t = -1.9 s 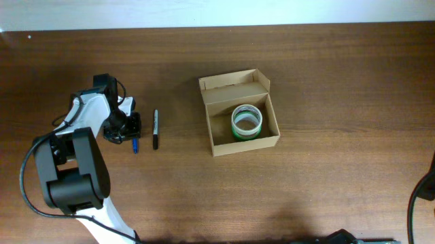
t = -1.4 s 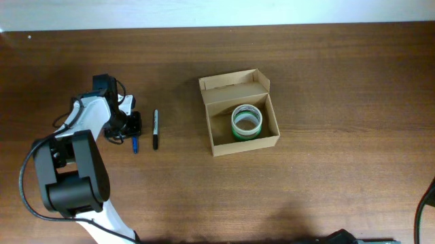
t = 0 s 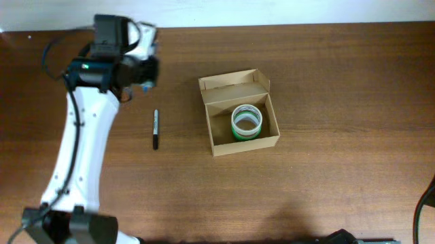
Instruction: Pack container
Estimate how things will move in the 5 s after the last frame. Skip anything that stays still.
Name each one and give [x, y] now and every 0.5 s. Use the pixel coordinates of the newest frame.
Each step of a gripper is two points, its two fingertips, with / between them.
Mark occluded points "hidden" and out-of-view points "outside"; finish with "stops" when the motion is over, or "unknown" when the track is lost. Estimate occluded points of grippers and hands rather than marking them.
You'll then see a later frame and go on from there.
blue pen: [147, 66] [215, 101] [243, 121] [242, 124] stops
robot's left gripper: [155, 64]/[156, 64] [242, 98]/[242, 99] [240, 125]/[240, 125] [241, 100]/[249, 122] [167, 65]/[186, 74] [154, 114]/[168, 114] [157, 130]/[171, 129] [156, 129]/[169, 128] [149, 113]/[162, 110] [151, 122]/[163, 117] [152, 125]/[162, 121]

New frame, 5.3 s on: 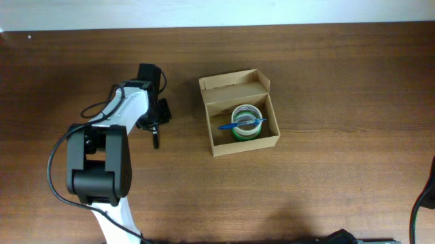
black and grey marker: [155, 129] [155, 131] [164, 89] hidden hidden hidden hidden hidden hidden hidden hidden
robot's left gripper: [152, 126]/[162, 123] [154, 127]/[155, 127] [157, 77]/[157, 77] [228, 78]/[228, 78] [250, 118]/[250, 118] [248, 123]/[248, 124] [246, 109]/[252, 135] [240, 51]/[255, 68] [179, 49]/[179, 49] [162, 64]/[162, 64] [169, 103]/[169, 103]
robot's right gripper: outside outside outside outside outside outside outside [429, 150]/outside [351, 104]/[393, 103] [337, 103]/[337, 103] [320, 112]/[320, 112]

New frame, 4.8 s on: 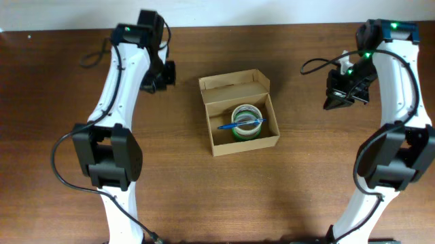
blue pen: [242, 124] [242, 124] [239, 123] [235, 122] [231, 122] [230, 122] [230, 122] [230, 122] [230, 122] [230, 122] [227, 124]
cardboard box with hinged lid: [240, 114] [240, 114] [237, 112] [234, 112] [231, 111] [230, 111] [230, 111] [230, 111] [230, 111] [230, 111] [226, 108]
green and white tape roll: [247, 123] [247, 123] [244, 122] [241, 122] [237, 122] [237, 122] stops
robot's left gripper: [165, 90]/[165, 90] [171, 103]/[171, 103] [171, 103]/[171, 103] [171, 104]/[171, 104] [165, 93]/[167, 93] [171, 57]/[171, 57] [182, 69]/[182, 69] [180, 82]/[180, 82] [184, 80]/[184, 80] [202, 83]/[202, 83] [208, 85]/[208, 85]
robot's right gripper: [325, 108]/[325, 108] [309, 131]/[309, 131] [278, 142]/[278, 142] [266, 137]/[266, 137] [280, 131]/[293, 134] [272, 94]/[285, 100] [272, 82]/[273, 83] [275, 96]/[275, 96] [273, 101]/[273, 101] [258, 99]/[258, 99] [255, 98]/[255, 98]

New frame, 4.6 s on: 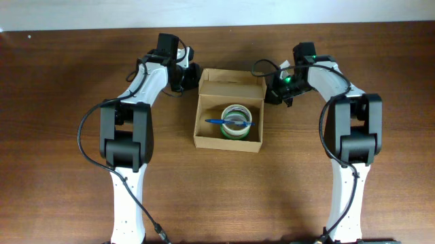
blue pen: [230, 122] [226, 124] [222, 127] [217, 129] hidden hidden hidden hidden hidden hidden hidden
cardboard box with hinged lid: [230, 111] [225, 107] [220, 103] [215, 98] [213, 127] stops
green and white tape roll: [237, 122] [232, 123] [228, 123] [224, 124] hidden hidden hidden hidden hidden hidden hidden
robot's left gripper: [202, 83]/[202, 83] [209, 85]/[209, 85] [206, 77]/[206, 77] [206, 73]/[206, 73] [206, 73]/[206, 73] [203, 76]/[203, 76] [146, 28]/[146, 28] [91, 47]/[91, 47] [77, 73]/[77, 73] [79, 82]/[79, 82] [59, 66]/[66, 67]
robot's right gripper: [258, 99]/[258, 99] [254, 98]/[254, 98] [248, 95]/[248, 95] [249, 81]/[252, 91] [263, 81]/[266, 92] [287, 101]/[298, 107] [266, 129]/[266, 129] [222, 93]/[222, 93] [218, 123]/[218, 123] [219, 125]/[219, 125] [258, 88]/[262, 86]

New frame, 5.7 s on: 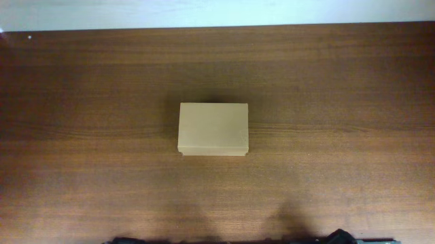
robot's left gripper: outside [16, 229]/[18, 228] outside/[57, 210] outside/[64, 223] outside/[67, 231] outside/[67, 231] outside/[67, 231] outside/[67, 231] outside/[67, 231] outside/[67, 231] [5, 233]/[66, 207]
robot's right gripper: outside outside outside outside [431, 202]/outside [380, 143]/[433, 152] [324, 139]/[367, 136] [314, 146]/[352, 142] stops

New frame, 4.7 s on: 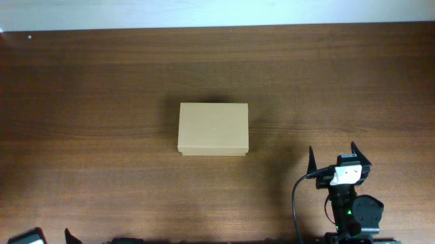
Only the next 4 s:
robot's left gripper: outside/[67, 231] [7, 180]/[72, 167] [99, 154]/[144, 159] [126, 146]/[163, 154] [131, 149]/[167, 158] stops

